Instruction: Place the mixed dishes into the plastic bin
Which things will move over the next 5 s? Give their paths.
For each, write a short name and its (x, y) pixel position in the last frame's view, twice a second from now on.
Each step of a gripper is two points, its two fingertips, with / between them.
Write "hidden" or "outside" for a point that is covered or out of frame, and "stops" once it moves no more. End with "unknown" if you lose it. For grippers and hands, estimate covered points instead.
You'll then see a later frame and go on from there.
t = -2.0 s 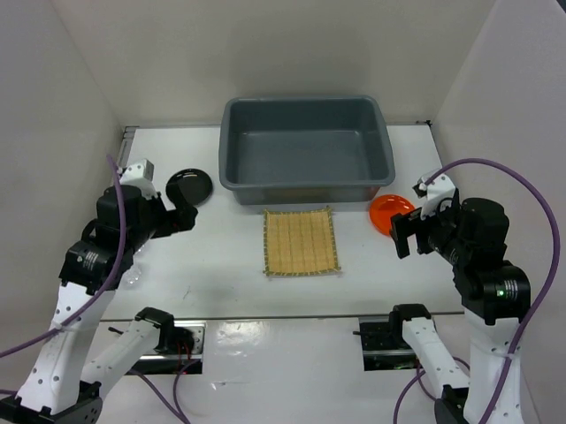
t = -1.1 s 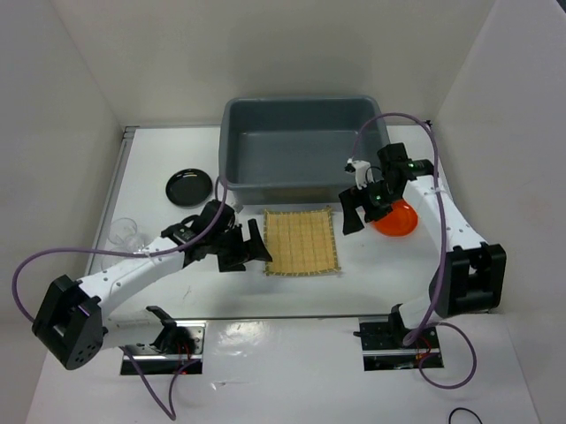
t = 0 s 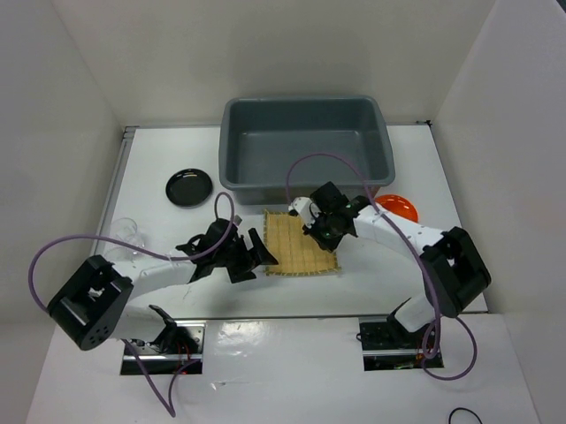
woven bamboo mat: (301, 242) (300, 240) (306, 234) (310, 196) (312, 130) (322, 117) (320, 139) (335, 152) stops
robot's left gripper: (256, 275)/(277, 262) (268, 271)/(286, 257) (293, 260)/(294, 260) (287, 265)/(289, 264) (293, 173)/(294, 172) (315, 146)/(316, 145) (305, 163)/(306, 162) (323, 173)/(326, 168) (306, 177)/(321, 159) (262, 143)/(288, 131) (264, 159)/(296, 158)
robot's right gripper: (322, 248)/(322, 248) (324, 249)/(324, 249) (330, 245)/(330, 245) (335, 220)/(335, 220) (391, 202)/(426, 195) (405, 203)/(442, 200) (409, 202)/(447, 200) (404, 204)/(441, 201) (405, 205)/(441, 202) (412, 191)/(445, 190) (408, 219)/(430, 218)

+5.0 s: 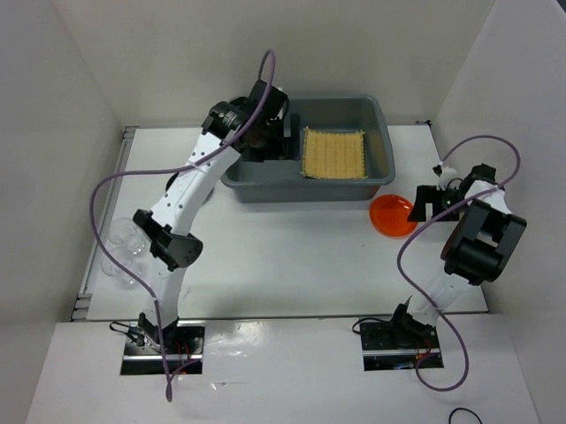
orange plate: (394, 216) (394, 216) (390, 217) (395, 224) (422, 210) (372, 124) (338, 136) (333, 152) (339, 153) stops
robot's left gripper: (263, 159)/(296, 158) (212, 208)/(245, 203) (201, 219)/(233, 211) (198, 217)/(229, 208) (196, 215)/(227, 206) (192, 211)/(223, 201) (186, 204)/(217, 192) (186, 205)/(216, 193) (161, 199)/(183, 179) (173, 205)/(189, 185) (181, 193)/(189, 183)
robot's right gripper: (408, 219)/(430, 218) (404, 220)/(422, 224) (403, 214)/(406, 216) (413, 223)/(413, 223) (445, 203)/(445, 203) (400, 100)/(400, 100) (348, 135)/(348, 135) (346, 139)/(353, 136) (354, 118)/(377, 112) (381, 93)/(410, 77) (382, 106)/(409, 92)

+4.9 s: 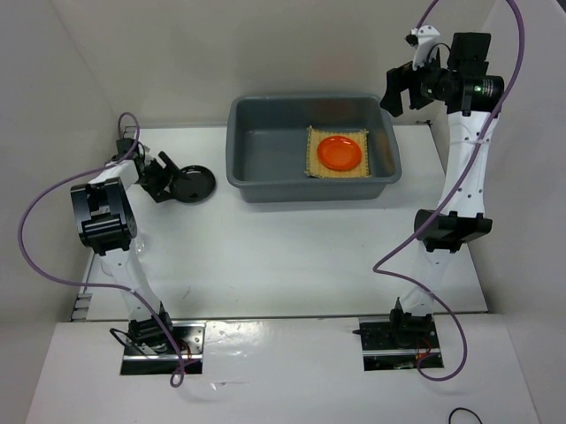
black plate: (193, 184) (203, 178) (190, 152) (240, 91) (284, 85) (320, 129) (339, 147) stops
robot's left gripper: (176, 196)/(190, 179) (188, 189)/(188, 189) (176, 168)/(176, 168) (172, 91)/(172, 91) (285, 108)/(285, 108) (321, 153)/(321, 153) (321, 157)/(322, 155) (307, 141)/(322, 124) (171, 124)/(197, 101) (122, 222)/(147, 201) (128, 237)/(148, 221)
robot's right gripper: (381, 104)/(409, 90) (382, 110)/(410, 96) (383, 110)/(410, 97) (384, 113)/(413, 100) (387, 113)/(417, 102) (395, 117)/(426, 106) (402, 123)/(434, 113) (402, 123)/(435, 113) (391, 127)/(421, 115) (377, 147)/(403, 138) (383, 155)/(412, 142)

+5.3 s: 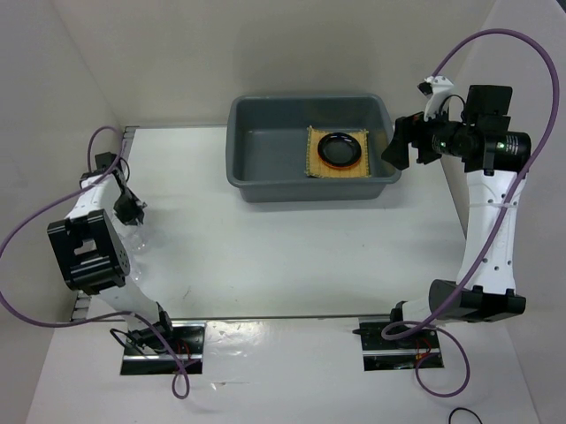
clear plastic cup: (130, 233) (200, 151) (264, 146) (266, 170) stops
clear plastic cup: (121, 266) (121, 266) (121, 266) (121, 266) (121, 266) (121, 266) (121, 266) (122, 267) (122, 268) (125, 264) (131, 248)
robot's left gripper: (140, 223)/(140, 223) (195, 96)/(195, 96) (275, 169)/(275, 169) (266, 172)/(282, 178) (195, 115)/(228, 109) (122, 237)/(139, 213) (126, 249)/(137, 222) (126, 231)/(138, 205) (118, 247)/(127, 218) (121, 259)/(129, 231) (128, 247)/(129, 242)
robot's right gripper: (383, 155)/(411, 144) (382, 156)/(410, 145) (383, 162)/(411, 152) (385, 166)/(414, 156) (384, 169)/(413, 160) stops

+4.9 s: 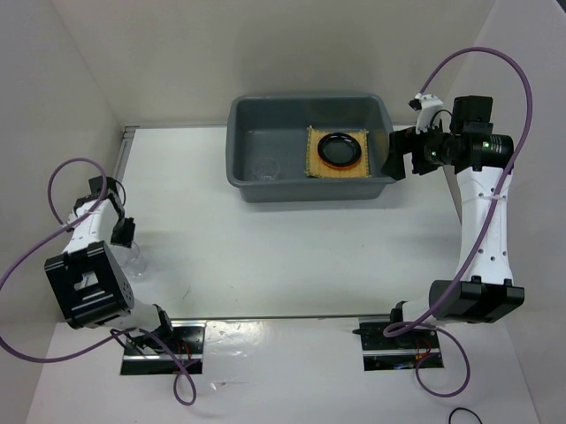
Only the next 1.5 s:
clear plastic cup: (129, 259) (142, 173) (198, 120) (255, 143)
robot's left gripper: (127, 248)/(129, 242) (133, 197)/(133, 196) (210, 82)/(210, 82) (271, 147)/(271, 147)

